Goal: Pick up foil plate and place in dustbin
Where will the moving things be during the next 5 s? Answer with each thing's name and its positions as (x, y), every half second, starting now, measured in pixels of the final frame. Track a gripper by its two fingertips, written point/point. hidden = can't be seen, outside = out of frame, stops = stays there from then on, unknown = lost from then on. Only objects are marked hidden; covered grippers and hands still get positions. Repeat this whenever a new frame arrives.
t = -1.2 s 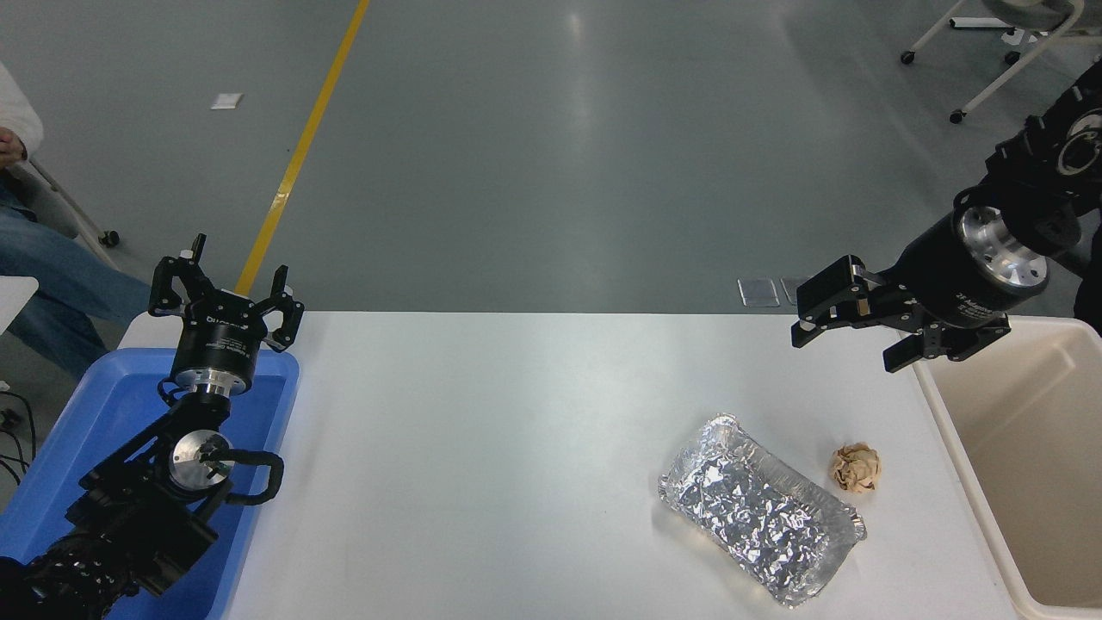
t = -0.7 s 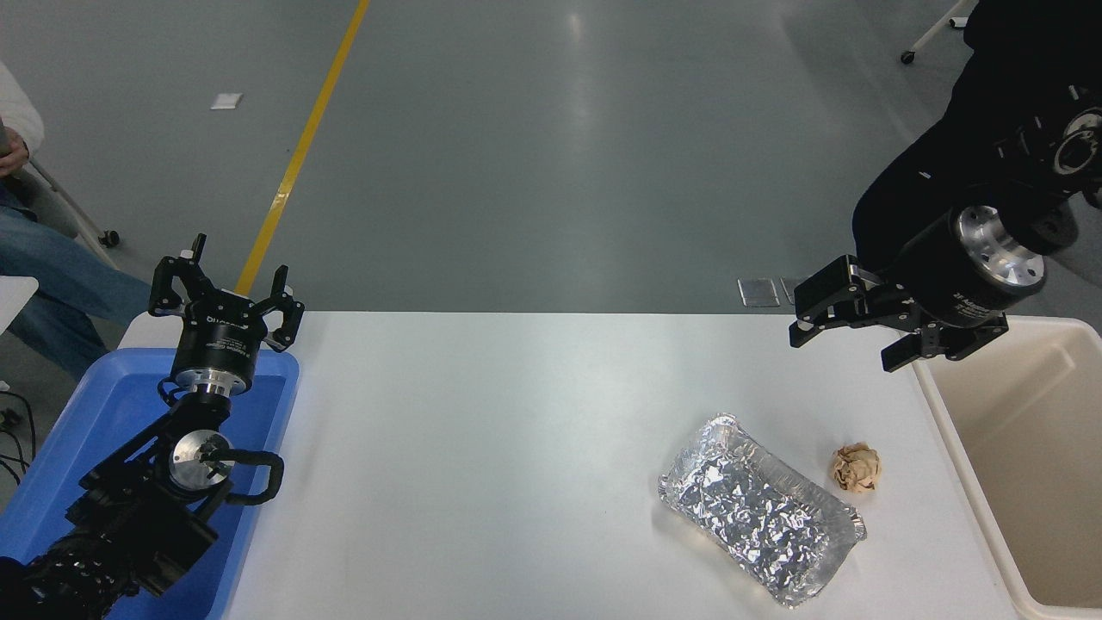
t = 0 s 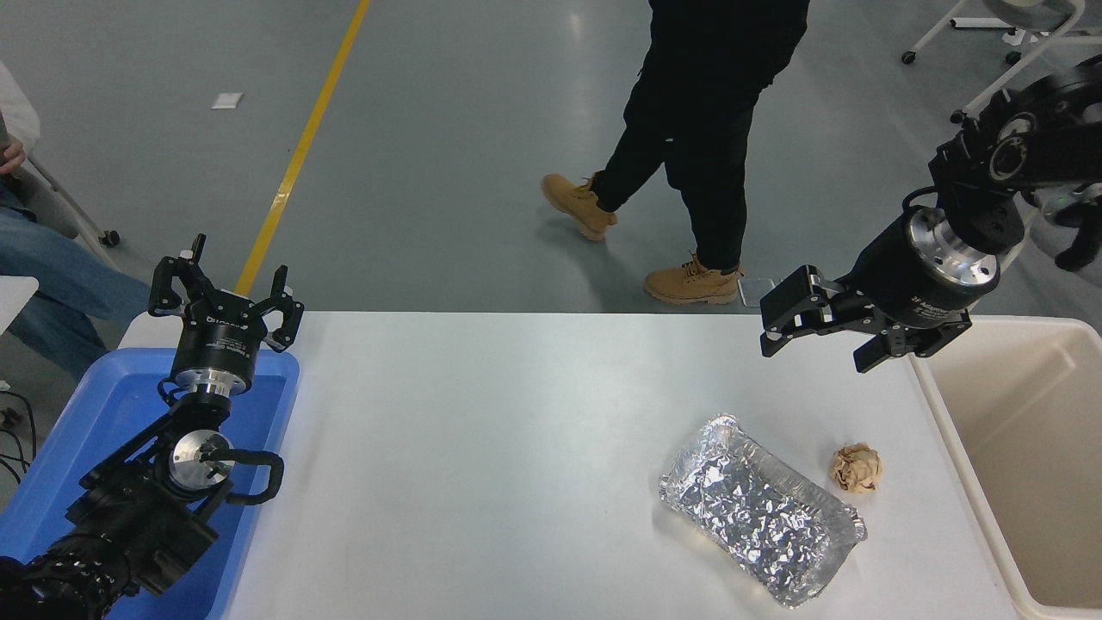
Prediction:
crumpled foil plate: (759, 510) (759, 510) (759, 510) (759, 510) (759, 510) (759, 510) (759, 510) (753, 488) (746, 460) (740, 342) (759, 213)
robot's right gripper: (772, 346)/(858, 361) (774, 344)/(860, 363) (785, 377)/(867, 409) (835, 448)/(912, 491) (832, 503)/(900, 557) (815, 532)/(870, 589) (829, 560)/(847, 578) (813, 555)/(813, 555) (822, 495)/(822, 495) (819, 384)/(819, 384) (843, 228)/(843, 228)

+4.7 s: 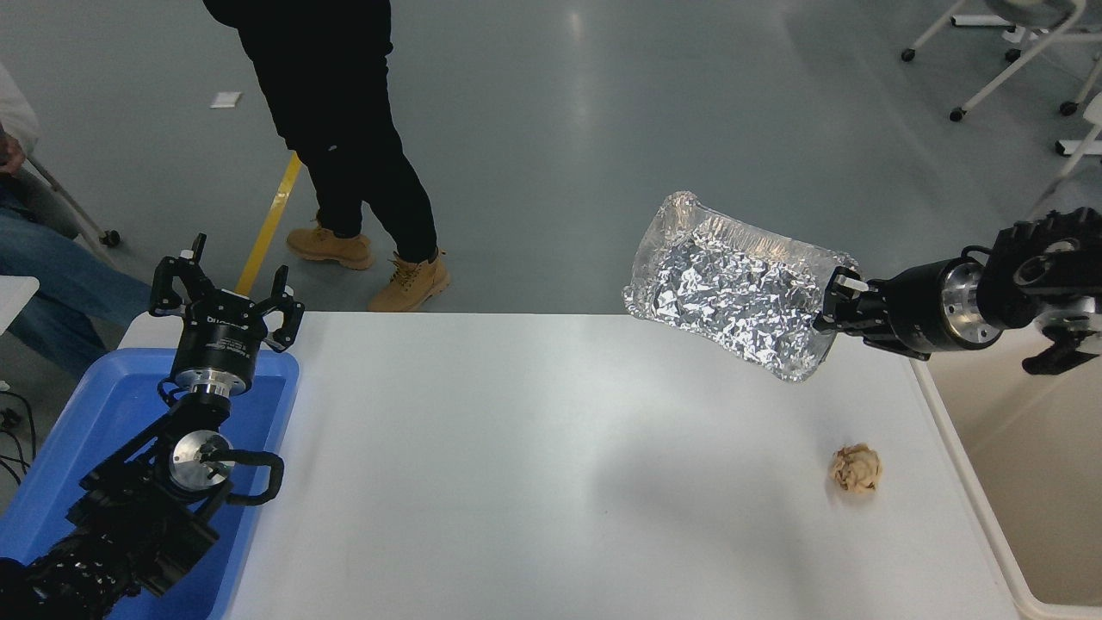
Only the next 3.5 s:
crumpled foil plate: (739, 286) (773, 163) (904, 180) (1018, 244) (1075, 336) (1093, 394) (1004, 506) hidden
robot's right gripper: (823, 314)/(823, 314) (864, 206)/(864, 206) (974, 212)/(974, 212) outside outside outside outside (1046, 167)/(1094, 226)

